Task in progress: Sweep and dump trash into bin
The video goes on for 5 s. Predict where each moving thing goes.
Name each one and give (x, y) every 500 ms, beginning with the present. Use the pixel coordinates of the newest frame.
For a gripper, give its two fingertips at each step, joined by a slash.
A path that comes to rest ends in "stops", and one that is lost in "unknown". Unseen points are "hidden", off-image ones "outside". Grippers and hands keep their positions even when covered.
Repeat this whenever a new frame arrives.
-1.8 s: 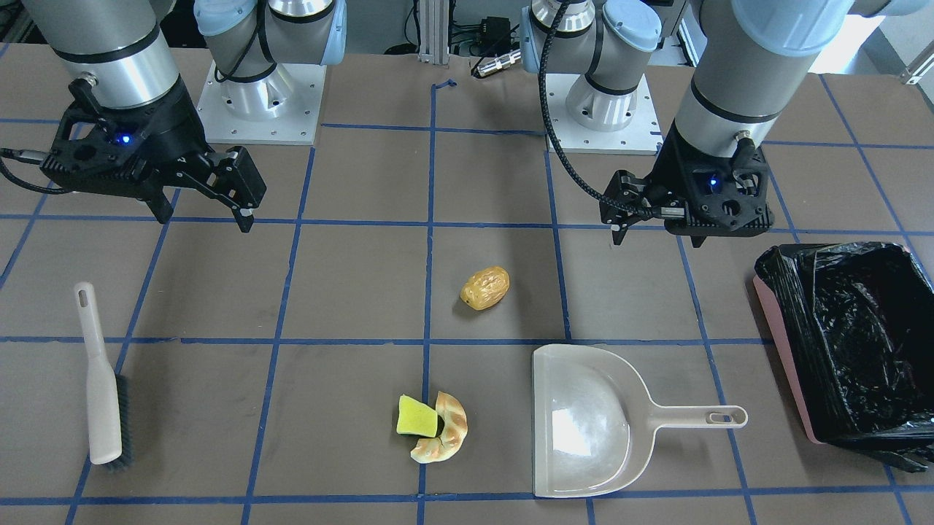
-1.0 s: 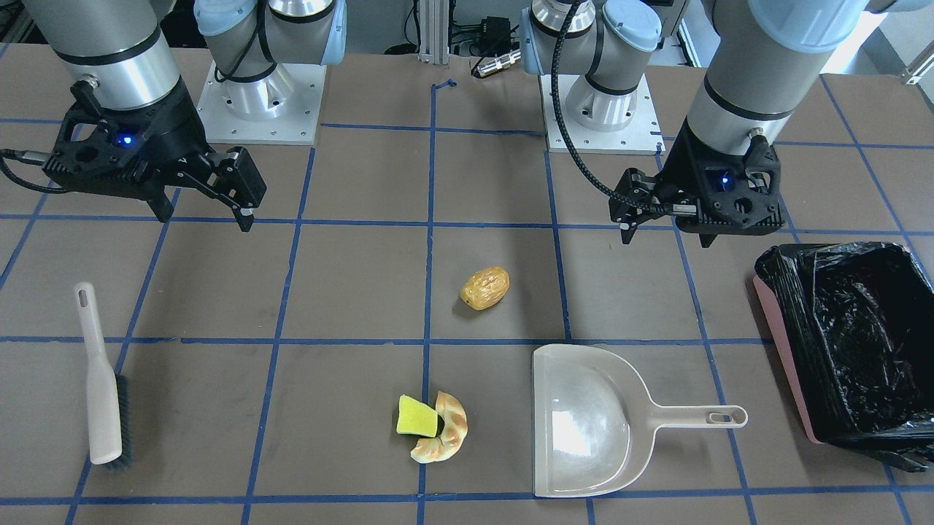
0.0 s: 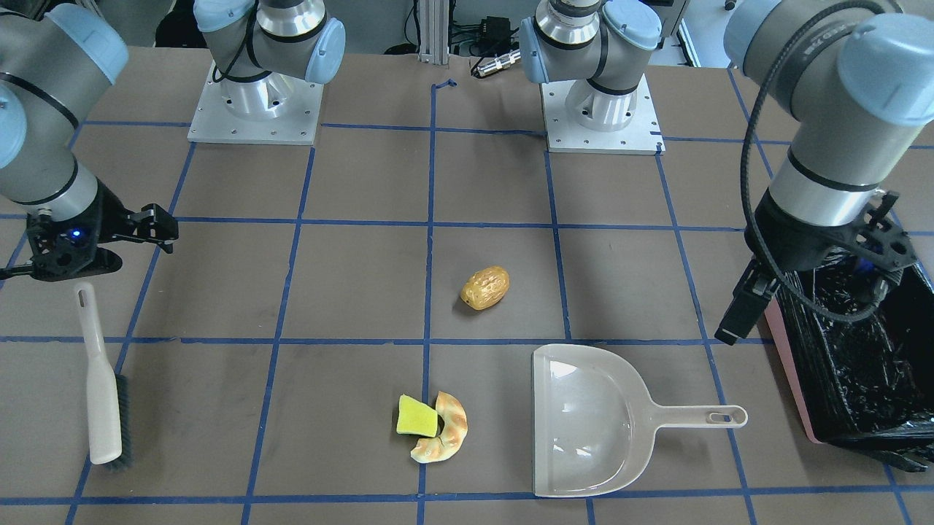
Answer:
beige dustpan: (604, 420) (604, 420) (604, 420) (604, 420) (604, 422) (601, 427) (589, 431) (579, 432) (572, 431) (565, 430) (563, 432)
robot's left gripper: (747, 291)/(721, 336) (703, 339)/(710, 397) (697, 384)/(709, 444) (691, 403)/(703, 463) (686, 407)/(696, 462) (698, 443)/(702, 465) (687, 442)/(690, 464) (668, 410)/(672, 432) (647, 404)/(652, 425) (646, 410)/(651, 432) (643, 411)/(648, 433)
robot's right gripper: (174, 249)/(111, 259) (134, 252)/(74, 267) (138, 255)/(80, 270) (138, 256)/(82, 270) (127, 267)/(71, 282) (122, 276)/(68, 290) (121, 284)/(69, 297) (120, 292)/(70, 306) (120, 301)/(71, 316) (117, 304)/(75, 317) (105, 309)/(88, 314)

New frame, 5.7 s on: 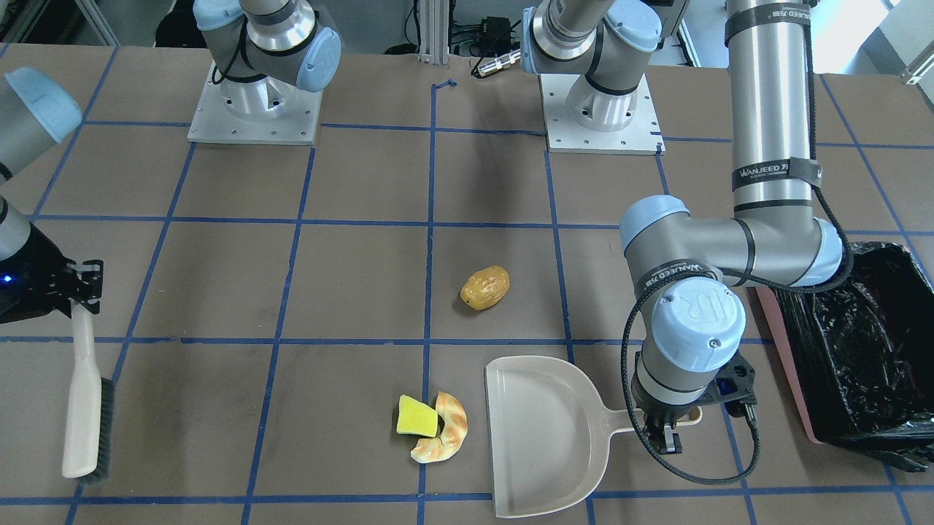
white hand brush: (85, 394) (217, 396) (350, 398) (428, 396) (444, 383) (418, 333) (392, 282) (398, 267) (429, 278) (458, 290) (478, 303)
beige dustpan: (560, 435) (560, 435) (560, 435) (561, 432) (563, 423) (572, 375) (581, 328) (583, 305) (578, 301) stops
golden-brown potato: (485, 287) (485, 287) (485, 287) (485, 287) (485, 287) (485, 287) (485, 287) (486, 289) (487, 291) (490, 293) (510, 295)
yellow sponge piece: (416, 417) (429, 418) (441, 419) (482, 423) (547, 425) (556, 381) (565, 338) (566, 317) (562, 312) stops
curved croissant: (445, 430) (455, 433) (465, 435) (503, 444) (565, 454) (572, 409) (578, 363) (578, 341) (574, 335) stops
robot's left gripper: (643, 412)/(648, 434) (642, 412)/(647, 434) (641, 413)/(646, 434) (641, 413)/(646, 434) (645, 408)/(649, 430) (679, 388)/(679, 409) (673, 334)/(672, 353) (656, 297)/(656, 314) (647, 290)/(649, 307) stops
robot's right gripper: (104, 310)/(86, 313) (261, 309)/(244, 309) (406, 316)/(391, 315) (511, 319)/(495, 320) (453, 291)/(437, 291) (411, 231)/(396, 227) (420, 203)/(407, 195) (453, 190)/(441, 182) (482, 187)/(470, 179) (502, 227)/(490, 221) (528, 242)/(513, 240)

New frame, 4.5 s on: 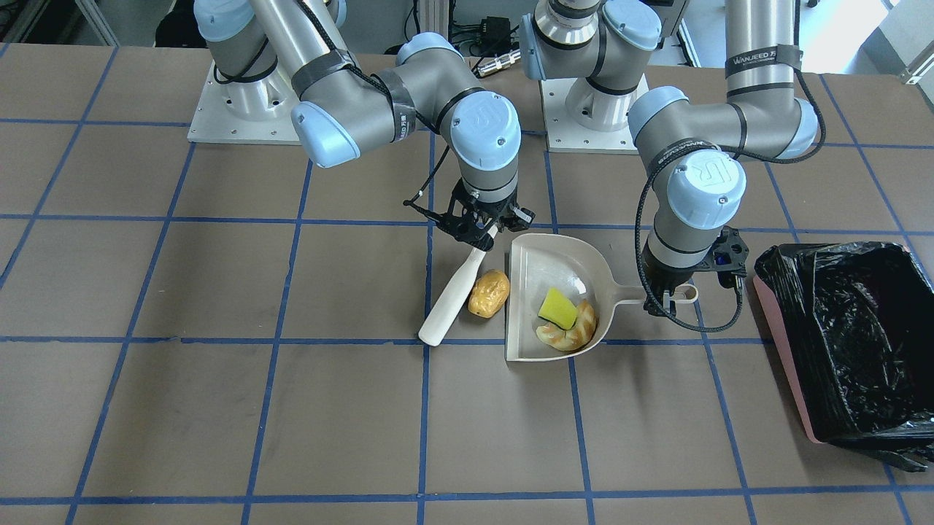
white hand brush: (457, 289) (476, 302) (496, 316) (477, 322) (447, 326) (416, 330) (319, 346) (192, 367) (88, 385) stops
beige dustpan: (574, 298) (574, 299) (574, 300) (571, 303) (568, 305) (564, 308) (636, 312) (740, 317) (833, 324) (871, 339) (910, 354)
golden-brown potato: (489, 293) (509, 295) (529, 297) (537, 292) (541, 284) (545, 276) (616, 273) (718, 272) (810, 274) (860, 291) (910, 308)
yellow sponge piece: (558, 308) (559, 310) (560, 312) (559, 312) (556, 312) (554, 312) (625, 314) (729, 317) (814, 319) hidden hidden
curved croissant: (571, 330) (571, 331) (571, 332) (568, 335) (566, 338) (563, 340) (635, 348) (740, 359) (834, 370) (875, 383) (917, 395)
robot's left gripper: (646, 291)/(648, 309) (647, 293)/(648, 311) (645, 294)/(647, 311) (639, 294)/(641, 312) (635, 295)/(637, 312) (635, 299)/(637, 317) (664, 314)/(668, 334) (787, 320)/(794, 342) outside outside outside
robot's right gripper: (501, 225)/(489, 219) (526, 241)/(511, 239) (532, 242)/(517, 241) (541, 221)/(526, 218) (542, 216)/(527, 213) (481, 230)/(465, 227) (319, 273)/(302, 270) (163, 295)/(145, 293) (121, 299)/(105, 299) stops

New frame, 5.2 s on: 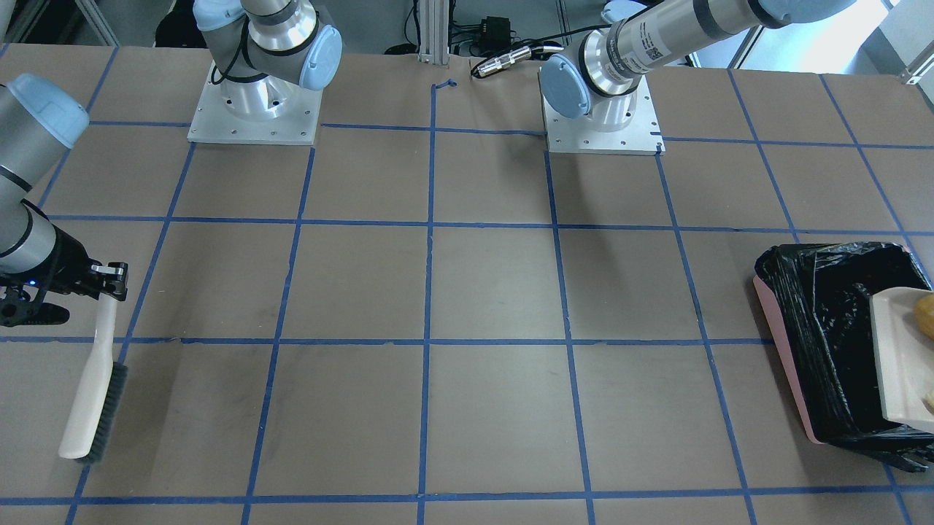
white hand brush: (93, 381) (99, 373) (104, 366) stops
beige dustpan: (922, 359) (915, 356) (908, 352) (902, 349) (900, 346) (900, 348) (902, 354) (908, 364) (912, 375) (912, 386) (872, 382)
golden-brown potato: (927, 314) (891, 307) (855, 301) (826, 296) stops
curved croissant: (931, 400) (899, 389) (867, 379) (842, 370) (842, 370) (842, 370) (842, 370) (842, 370) (842, 370) (842, 370) hidden
robot's right gripper: (126, 296)/(109, 296) (127, 293)/(97, 293) (94, 279)/(27, 277) (36, 212)/outside (226, 174)/(137, 168) (323, 178)/(242, 177) (324, 193)/(241, 196) (324, 192)/(240, 195) (322, 185)/(236, 187) stops

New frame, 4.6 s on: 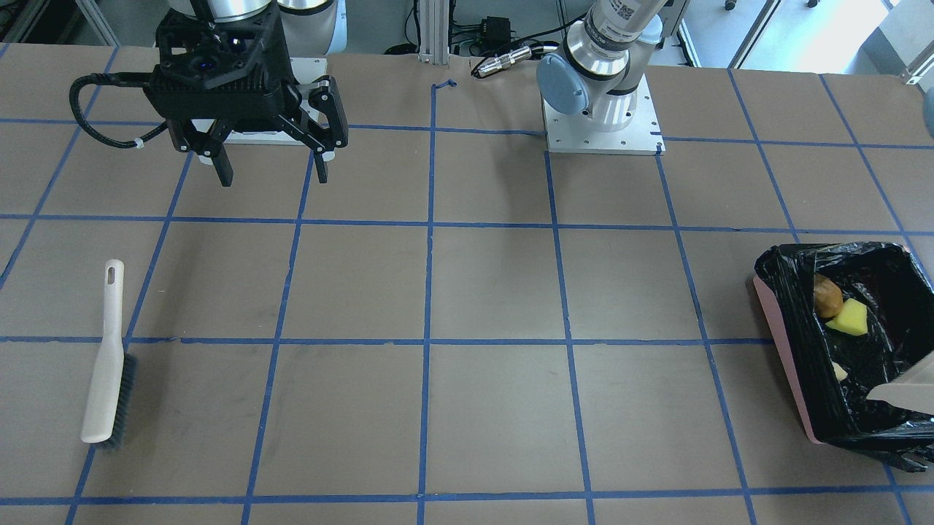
beige dustpan: (912, 388) (861, 381) (794, 387) (695, 421) (627, 442) (613, 440) (608, 437) (604, 433) (601, 428) stops
robot's left gripper: outside outside (896, 398)/(905, 420) (777, 423)/(786, 446) (715, 428)/(722, 450) (698, 420)/(704, 442) (693, 417)/(700, 438) (682, 409)/(688, 430) stops
robot's right gripper: (320, 178)/(234, 181) (320, 181)/(234, 184) (318, 181)/(232, 183) (317, 177)/(230, 179) (312, 175)/(225, 177) (313, 177)/(226, 178) (313, 175)/(226, 177) (312, 176)/(225, 178) (312, 176)/(224, 177) (308, 180)/(221, 180) (298, 178)/(210, 178)

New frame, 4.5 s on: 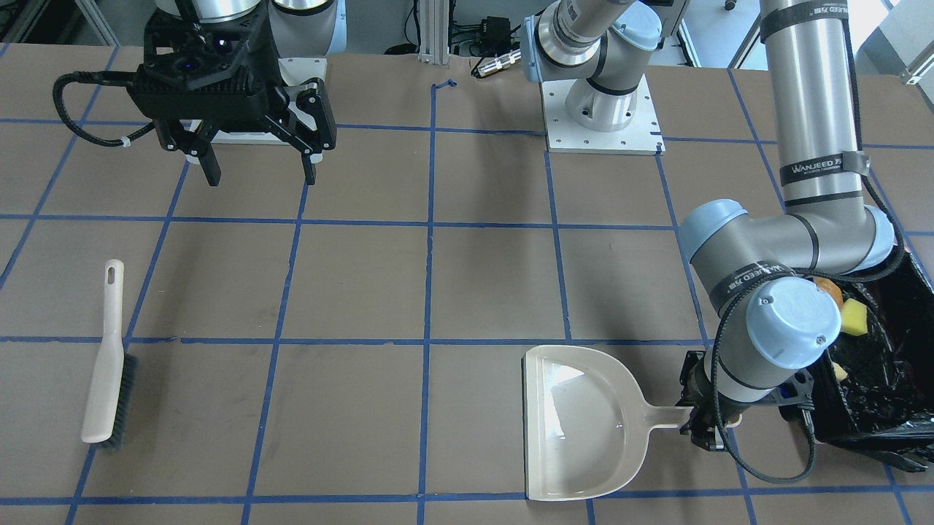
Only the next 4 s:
robot's left gripper: (681, 411)/(685, 433) (684, 409)/(688, 430) (684, 407)/(688, 429) (684, 403)/(689, 431) (722, 403)/(711, 429) (758, 388)/(730, 404) (750, 340)/(699, 349) (731, 257)/(660, 261) (691, 222)/(622, 222)
robot's right gripper: (309, 179)/(221, 180) (298, 179)/(210, 178) (268, 182)/(180, 178) (222, 199)/(138, 189) (221, 205)/(139, 194) (224, 203)/(144, 191) (224, 199)/(143, 187) (241, 192)/(163, 181) (244, 190)/(166, 181)

